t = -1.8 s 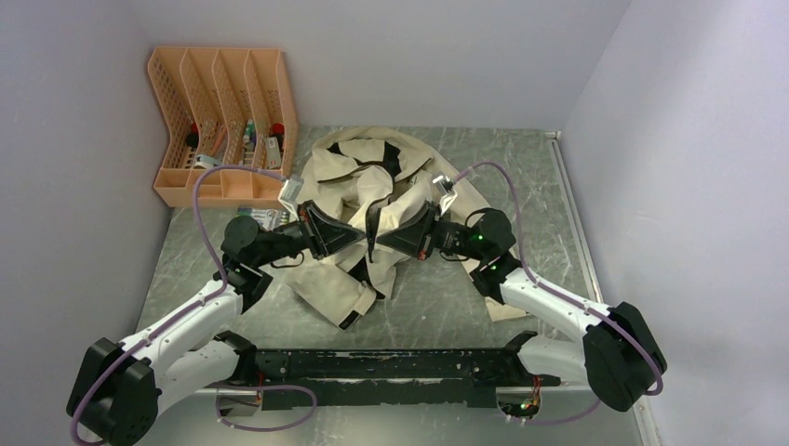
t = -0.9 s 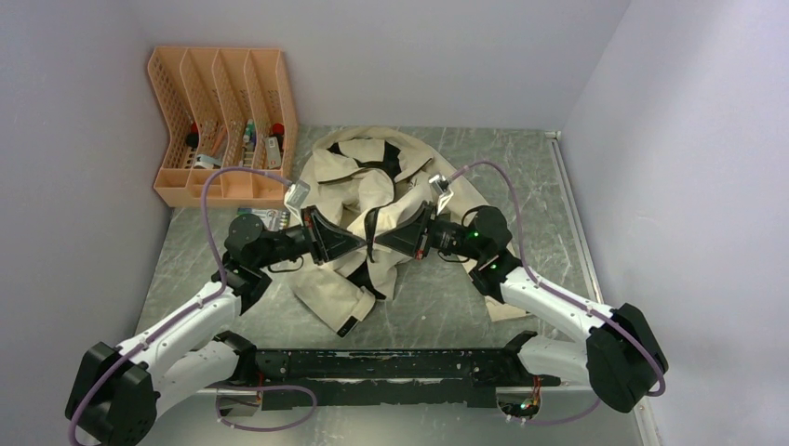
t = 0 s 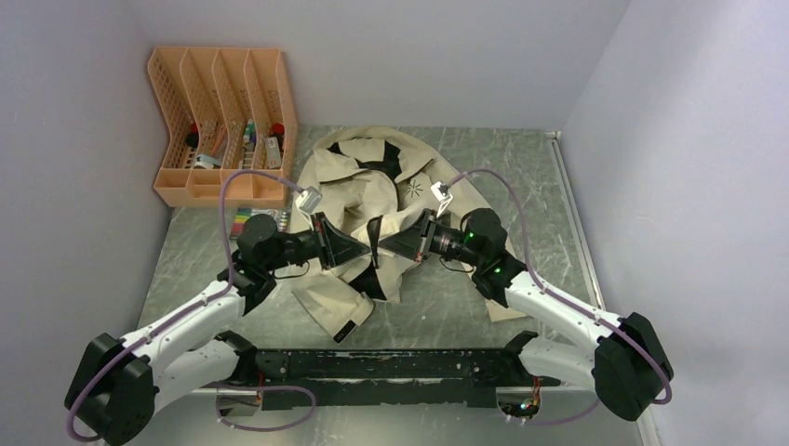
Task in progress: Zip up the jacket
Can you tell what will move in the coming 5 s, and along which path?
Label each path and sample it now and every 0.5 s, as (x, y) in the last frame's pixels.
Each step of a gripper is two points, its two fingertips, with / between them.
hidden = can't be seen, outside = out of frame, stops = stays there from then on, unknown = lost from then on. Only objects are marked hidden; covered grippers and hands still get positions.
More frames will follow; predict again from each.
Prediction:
robot's left gripper: (368, 248)/(369, 248) (378, 256)/(378, 256) (383, 260)/(384, 260) (385, 266)/(385, 266) (386, 269)/(386, 270) (386, 271)/(386, 271) stops
robot's right gripper: (381, 241)/(381, 241) (387, 247)/(388, 247) (393, 250)/(394, 250) (399, 242)/(403, 245) (412, 247)/(425, 251) (411, 259)/(423, 261) (385, 290)/(397, 289) (383, 294)/(398, 293) (379, 288)/(392, 288) (379, 288)/(385, 288) (380, 290)/(383, 290)

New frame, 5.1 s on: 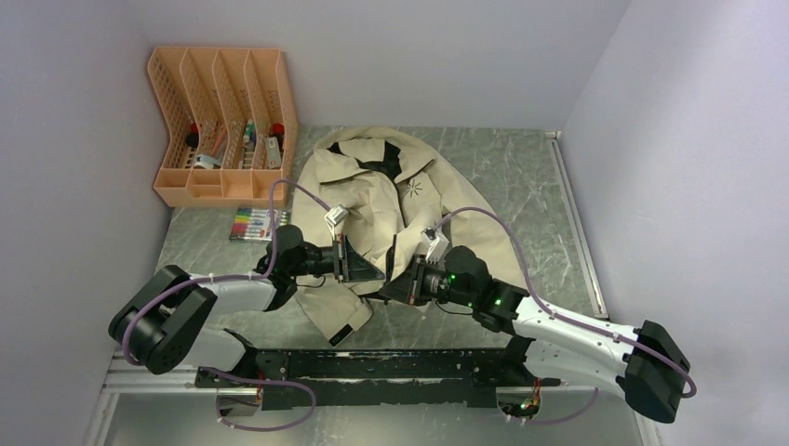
robot's left gripper: (384, 276)/(384, 276) (383, 276)/(383, 276) (380, 274)/(380, 274) (381, 275)/(381, 275) (381, 277)/(381, 277) (382, 276)/(382, 277) (383, 278)/(384, 279) (386, 281)/(387, 282) (393, 306)/(393, 307) (392, 329)/(393, 330) (372, 307)/(385, 319)
robot's right gripper: (380, 291)/(382, 291) (380, 289)/(381, 289) (379, 283)/(379, 284) (379, 281)/(380, 281) (382, 279)/(382, 279) (383, 275)/(384, 275) (389, 254)/(389, 254) (387, 245)/(388, 245) (390, 207)/(390, 207) (399, 181)/(400, 181) (395, 170)/(396, 170)

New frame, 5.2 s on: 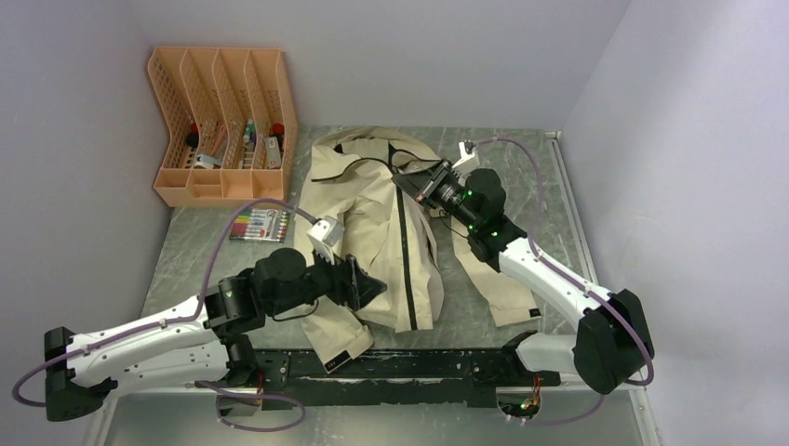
beige jacket with black zipper: (387, 237) (388, 241) (388, 248) (388, 252) (389, 255) (390, 257) (392, 246) (395, 236) (398, 229) (404, 221) (402, 227)
robot's left gripper: (364, 270)/(386, 284) (362, 233)/(389, 243) (381, 218)/(400, 228) (391, 227)/(403, 234) (396, 238)/(397, 239) (388, 257)/(388, 257) (388, 268)/(389, 269) (384, 256)/(385, 257) (386, 246)/(387, 246) (375, 272)/(391, 280) (356, 206)/(385, 218)
robot's right gripper: (394, 178)/(394, 178) (390, 196)/(390, 196) (387, 203)/(387, 204) (387, 207)/(387, 207) (384, 207)/(384, 207) (371, 193)/(371, 193) (368, 147)/(368, 147) (374, 114)/(374, 114) (388, 92)/(388, 92) (400, 100)/(401, 100) (380, 134)/(380, 135)

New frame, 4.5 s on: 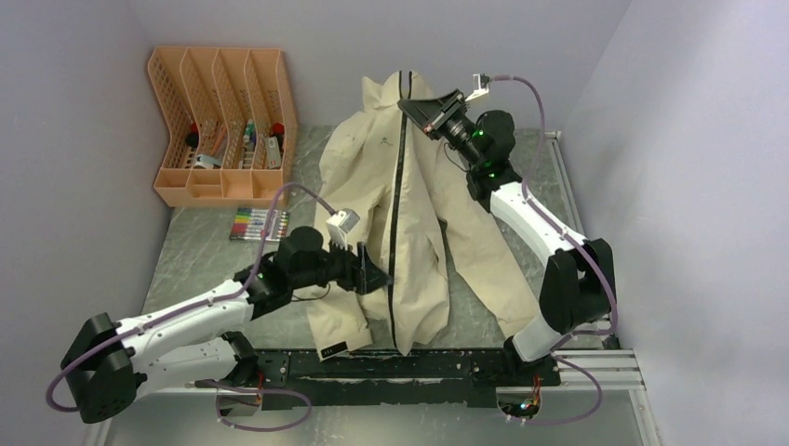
beige jacket with black zipper: (404, 221) (402, 228) (399, 234) (398, 237) (398, 242) (398, 245) (398, 246) (398, 249) (397, 252) stops
robot's left gripper: (374, 269)/(391, 277) (355, 205)/(384, 217) (352, 186)/(380, 199) (374, 185)/(388, 195) (386, 191)/(387, 192) (386, 194)/(387, 195) (385, 198)/(386, 199) (384, 206)/(386, 207) (360, 198)/(377, 212) (358, 183)/(384, 192) (352, 201)/(380, 202)
robot's right gripper: (399, 102)/(399, 102) (380, 136)/(380, 136) (386, 158)/(386, 158) (382, 169)/(382, 169) (380, 182)/(380, 182) (372, 194)/(372, 194) (380, 208)/(380, 208) (384, 211)/(384, 211) (381, 214)/(381, 214) (383, 228)/(383, 228) (385, 233)/(386, 233)

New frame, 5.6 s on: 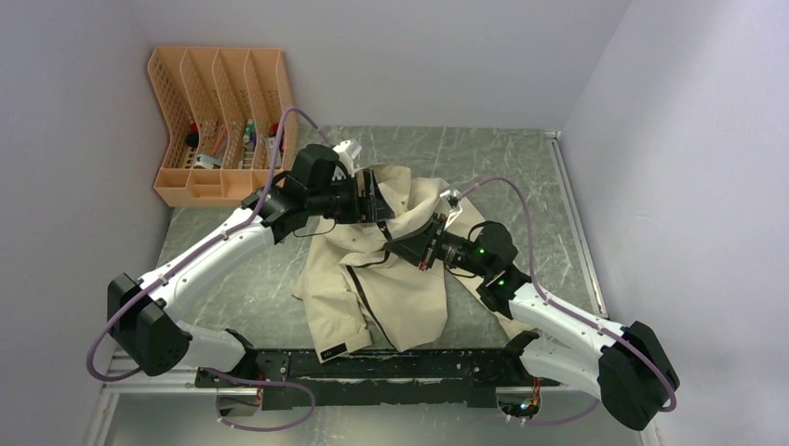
beige jacket with black zipper: (394, 260) (394, 260) (396, 259) (395, 256) (395, 256) (396, 252) (396, 252) (396, 250) (399, 247) stops
robot's left gripper: (369, 215)/(393, 214) (384, 215)/(386, 215) (379, 209)/(381, 209) (375, 191)/(377, 192) (348, 184)/(372, 189) (335, 212)/(357, 219) (358, 209)/(378, 220) (381, 218)/(383, 219) (389, 234)/(391, 235) (386, 236)/(387, 237) (391, 215)/(392, 216)
robot's right gripper: (385, 244)/(385, 244) (384, 247)/(385, 247) (387, 254)/(387, 254) (385, 257)/(385, 256) (374, 236)/(374, 236) (368, 211)/(369, 211) (369, 208)/(369, 208) (368, 187)/(368, 187) (361, 145)/(361, 145) (365, 123)/(366, 123) (389, 123)/(389, 123)

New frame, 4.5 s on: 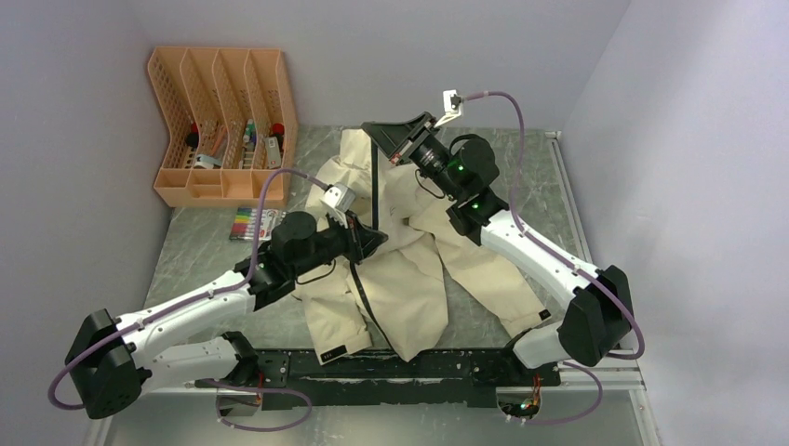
beige jacket with black zipper: (402, 244) (402, 241) (399, 242) (404, 211) (408, 177) stops
robot's left gripper: (386, 236)/(387, 236) (390, 212)/(391, 213) (398, 164)/(400, 165) (418, 91)/(420, 92) (391, 134)/(410, 142) (325, 148)/(360, 162) (286, 197)/(323, 209) (260, 221)/(297, 226) (232, 226)/(267, 224) (235, 219)/(268, 218) (232, 214)/(265, 212)
robot's right gripper: (366, 123)/(366, 123) (390, 125)/(391, 125) (416, 155)/(429, 151) (449, 180)/(469, 175) (442, 187)/(467, 184) (438, 184)/(473, 184) (448, 194)/(487, 191) (480, 215)/(516, 220) stops

